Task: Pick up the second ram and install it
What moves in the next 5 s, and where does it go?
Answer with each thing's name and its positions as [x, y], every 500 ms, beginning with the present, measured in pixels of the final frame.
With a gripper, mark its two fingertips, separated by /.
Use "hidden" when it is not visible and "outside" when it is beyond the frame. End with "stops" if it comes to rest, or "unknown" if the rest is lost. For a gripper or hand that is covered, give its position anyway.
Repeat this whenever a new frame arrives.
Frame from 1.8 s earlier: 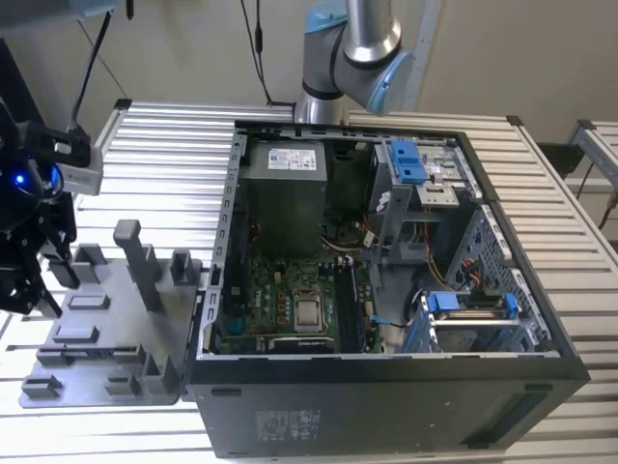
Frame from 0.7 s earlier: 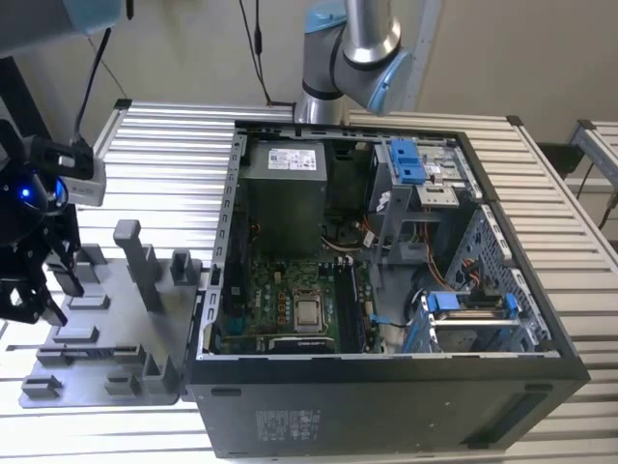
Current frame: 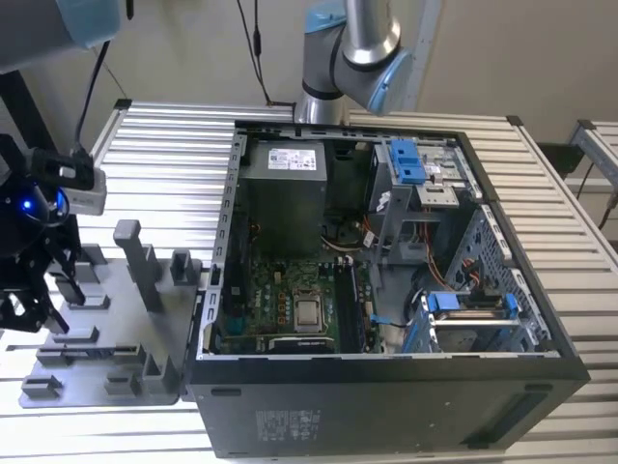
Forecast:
black robot gripper: [62, 332]/[79, 303] [64, 336]/[81, 307] [66, 341]/[83, 312] [68, 344]/[84, 315] [71, 348]/[86, 319] [72, 351]/[87, 323] [74, 354]/[89, 326] [75, 357]/[90, 330] [77, 360]/[91, 333] stops

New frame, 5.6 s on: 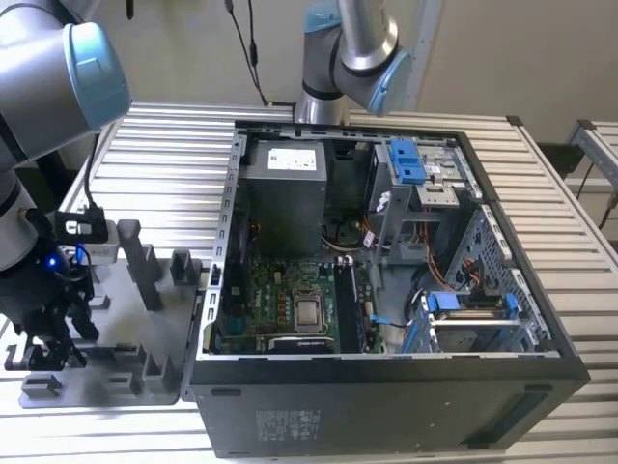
RAM stick: [92, 353] [92, 353] [92, 353] [92, 353] [92, 353] [92, 353] [91, 352] [89, 349] [87, 345] [85, 342] [83, 339]
black robot gripper: [79, 365]/[94, 338] [82, 360]/[91, 342] [85, 353]/[88, 347] [85, 352]/[87, 348] [85, 352]/[87, 348] [85, 352]/[87, 348] [84, 351]/[86, 347] [82, 348]/[84, 344] [80, 344]/[82, 340] [78, 340]/[80, 337] [76, 337]/[78, 333]

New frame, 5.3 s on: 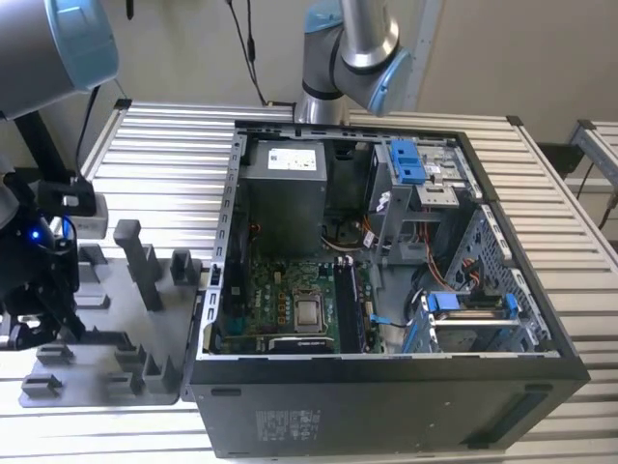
RAM stick: [82, 337] [81, 334] [80, 330] [78, 325] [76, 321] [74, 317] [72, 314] [69, 310] [67, 306] [64, 302] [61, 299]
black robot gripper: [74, 335]/[76, 332] [73, 332]/[75, 328] [72, 328]/[74, 324] [70, 324]/[72, 320] [68, 320]/[70, 316] [65, 316]/[67, 312] [63, 313]/[65, 309] [60, 309]/[62, 305] [57, 305]/[59, 301] [55, 302]/[56, 298] [52, 299]/[54, 295]

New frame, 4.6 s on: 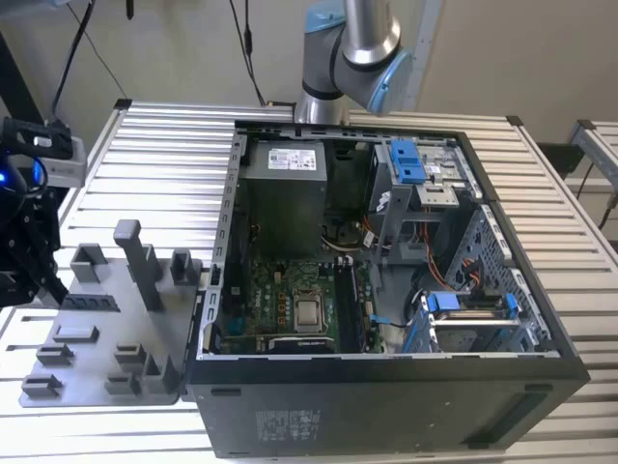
RAM stick: [64, 302] [61, 298] [58, 294] [54, 288] [50, 282] [48, 275] [45, 268] [43, 260] [41, 253] [33, 246] [24, 240]
black robot gripper: [54, 302]/[56, 298] [51, 298]/[53, 294] [48, 293]/[50, 289] [44, 287]/[46, 283] [40, 281]/[42, 277] [35, 274]/[37, 270] [29, 267]/[32, 263] [24, 260]/[27, 256] [19, 252]/[22, 248] [14, 246]/[17, 242] [9, 239]/[12, 235]

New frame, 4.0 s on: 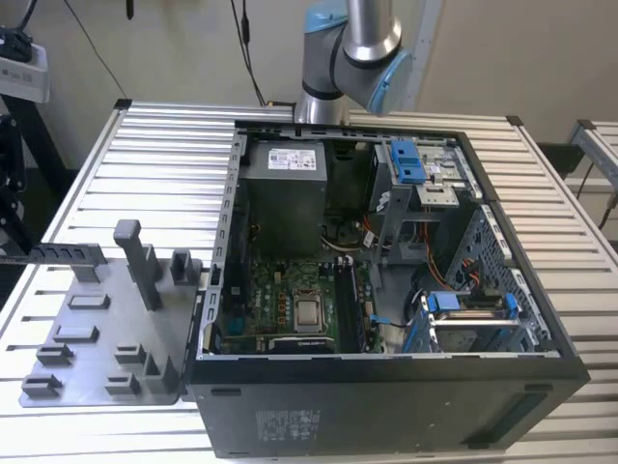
RAM stick: [41, 253] [33, 246] [24, 240] [16, 233] [15, 230] [14, 227] [18, 225] [30, 225] [43, 225] [58, 225] [74, 225]
black robot gripper: [19, 252]/[22, 248] [14, 246]/[17, 242] [9, 239]/[12, 235] [4, 232]/[7, 228] [2, 229]/[5, 225] [1, 226]/[4, 222] [5, 224]/[8, 220] [18, 224]/[21, 220] [31, 224]/[34, 220] [47, 224]/[50, 220] [63, 224]/[66, 220]

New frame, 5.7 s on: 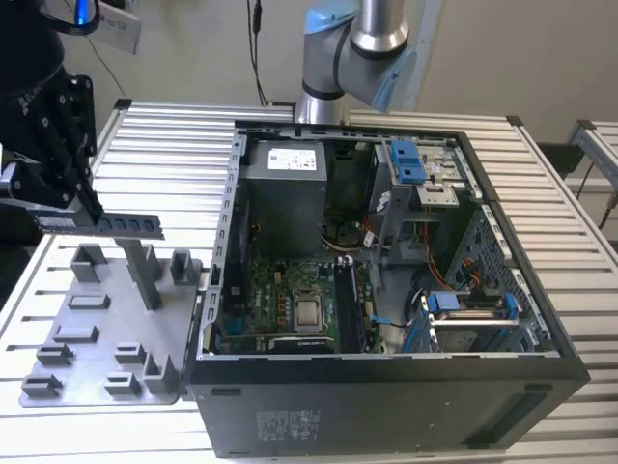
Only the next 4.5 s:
RAM stick: [97, 224] [116, 224] [136, 224] [154, 224] [171, 224] [188, 224] [207, 224] [226, 224] [246, 224] [263, 224]
black robot gripper: [86, 224]/[89, 220] [106, 224]/[109, 220] [126, 224]/[129, 220] [145, 224]/[147, 220] [162, 224]/[164, 220] [181, 224]/[183, 220] [200, 224]/[202, 220] [220, 224]/[221, 220] [239, 224]/[240, 220] [257, 224]/[258, 220]

